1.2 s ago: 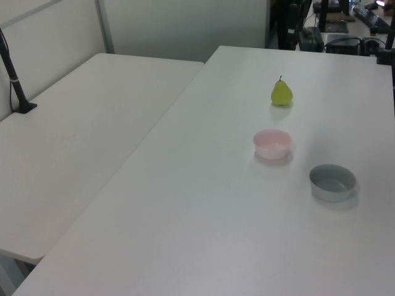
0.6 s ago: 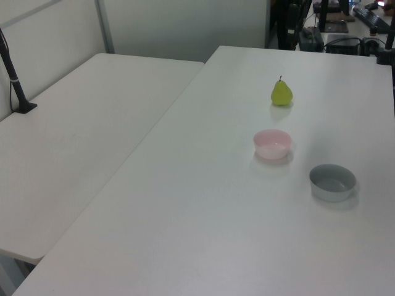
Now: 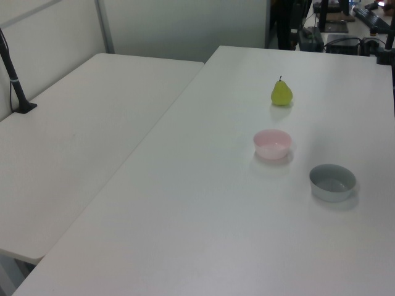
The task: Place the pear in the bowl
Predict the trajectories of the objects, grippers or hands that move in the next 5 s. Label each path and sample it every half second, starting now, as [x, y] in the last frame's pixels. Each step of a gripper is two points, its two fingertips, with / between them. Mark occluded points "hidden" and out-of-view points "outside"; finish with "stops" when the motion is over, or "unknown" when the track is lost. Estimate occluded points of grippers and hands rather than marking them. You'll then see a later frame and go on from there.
green pear: [281, 94] [281, 94] [281, 94] [281, 94] [281, 94] [280, 92] [284, 76] [290, 49] [280, 58] [272, 88] [268, 122]
gripper: [297, 31]/[293, 41] [302, 32]/[301, 44] [291, 50]/[288, 62] [287, 76]/[283, 89] [284, 87]/[281, 99] [282, 90]/[279, 99] [286, 70]/[284, 79] [291, 45]/[289, 53] [281, 54]/[278, 61] [270, 84]/[268, 92] [268, 117]/[266, 126]

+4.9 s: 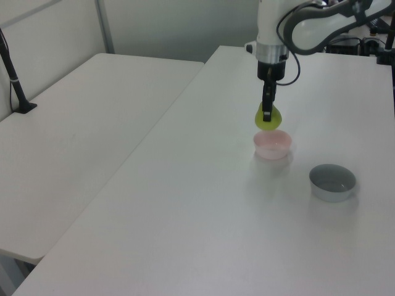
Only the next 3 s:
green pear: [268, 117] [268, 133] [271, 138] [275, 139] stops
gripper: [269, 111]/[267, 121] [268, 129]/[267, 139] [271, 131]/[269, 142] [272, 116]/[267, 130] [291, 61]/[284, 73] [297, 45]/[289, 56] [296, 38]/[288, 48]

